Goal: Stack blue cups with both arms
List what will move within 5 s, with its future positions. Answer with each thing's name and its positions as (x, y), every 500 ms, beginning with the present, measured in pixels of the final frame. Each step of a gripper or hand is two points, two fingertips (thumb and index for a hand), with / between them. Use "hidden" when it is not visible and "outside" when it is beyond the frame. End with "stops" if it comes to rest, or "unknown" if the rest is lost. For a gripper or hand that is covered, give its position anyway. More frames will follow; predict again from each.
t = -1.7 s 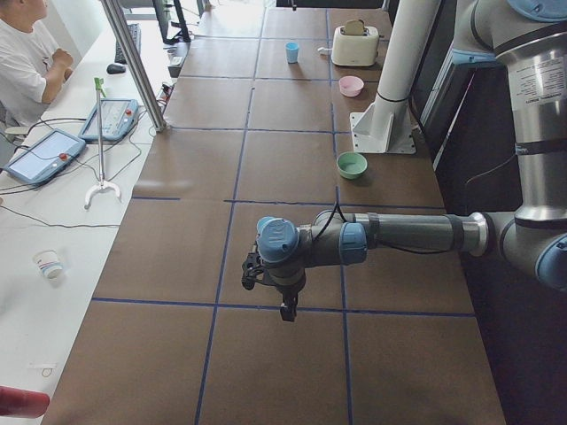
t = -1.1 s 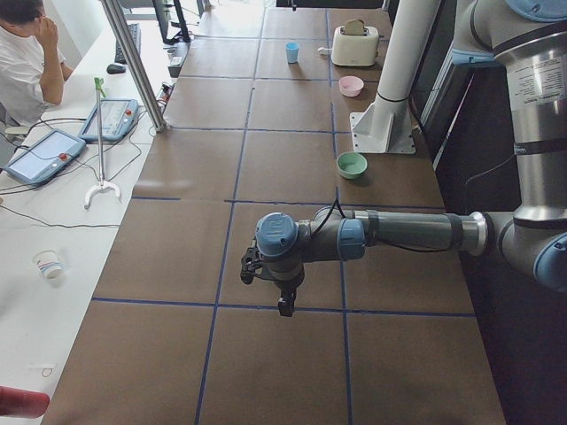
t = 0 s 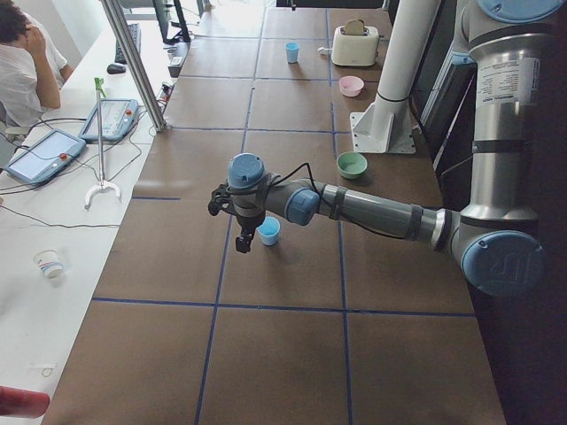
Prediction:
light blue cup: (268, 231) (268, 231) (268, 230) (270, 207) (271, 185) (275, 161) (280, 137) (283, 121) stops
hand on the left: (26, 34)/(27, 26) (34, 33)/(37, 25) (42, 32)/(46, 25) (41, 33)/(44, 26) (40, 33)/(42, 26) (43, 35)/(47, 30) (51, 38)/(57, 36) (53, 37)/(61, 36) (43, 28)/(51, 21) (36, 26)/(45, 16) (31, 27)/(41, 17)
robot's left gripper: (247, 250)/(259, 225) (268, 246)/(271, 223) (276, 252)/(278, 231) (276, 243)/(276, 238) (272, 210)/(272, 209) (275, 154)/(275, 153) (280, 127)/(280, 126) (284, 125)/(284, 119) (280, 127)/(282, 111) (262, 167)/(271, 150) (231, 251)/(247, 228)

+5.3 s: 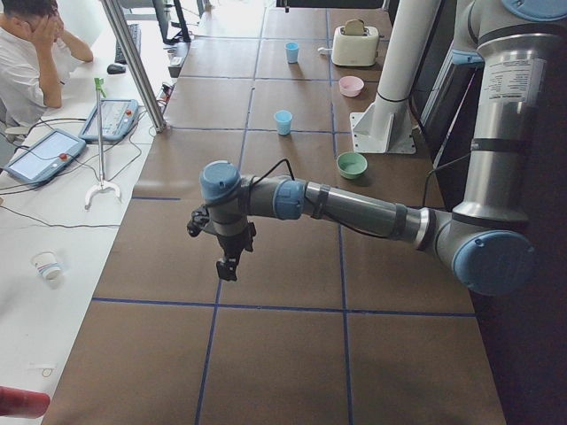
light blue cup: (291, 52) (291, 52) (291, 52) (291, 52) (291, 52) (288, 54) (281, 57) (274, 90) (275, 102) (278, 105) (280, 109)
robot's left gripper: (244, 299)/(256, 269) (253, 308)/(263, 277) (254, 304)/(263, 273) stops
robot's right gripper: (289, 17)/(285, 11) (286, 30)/(285, 24) (290, 43)/(289, 37) (295, 50)/(294, 43) (298, 54)/(295, 48) (296, 54)/(296, 53) (287, 58)/(287, 58) (281, 90)/(281, 90) (281, 110)/(281, 110) (284, 111)/(284, 111) (288, 108)/(288, 108)

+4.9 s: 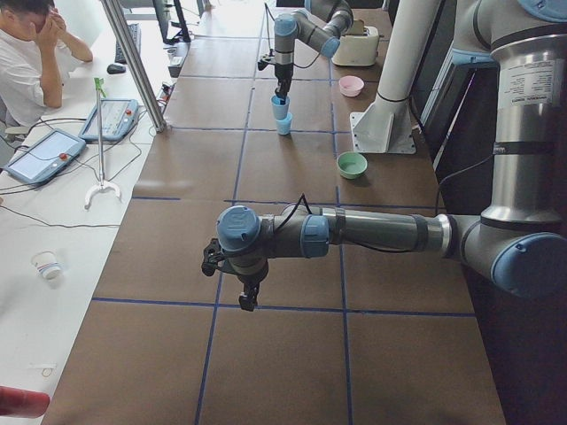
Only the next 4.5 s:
light blue cup: (280, 107) (282, 114) (283, 119) stops
robot's left gripper: (255, 303)/(263, 271) (255, 303)/(263, 271) (254, 302)/(263, 271) (256, 307)/(263, 275) (256, 307)/(263, 275) (255, 305)/(262, 273) (253, 304)/(260, 272) (256, 307)/(261, 275) (261, 311)/(265, 278) (267, 313)/(271, 281)
robot's right gripper: (287, 108)/(287, 108) (289, 109)/(289, 108) (288, 110)/(292, 103) (278, 90)/(281, 80) (274, 43)/(271, 35) (295, 13)/(292, 6) (304, 11)/(302, 5) stops

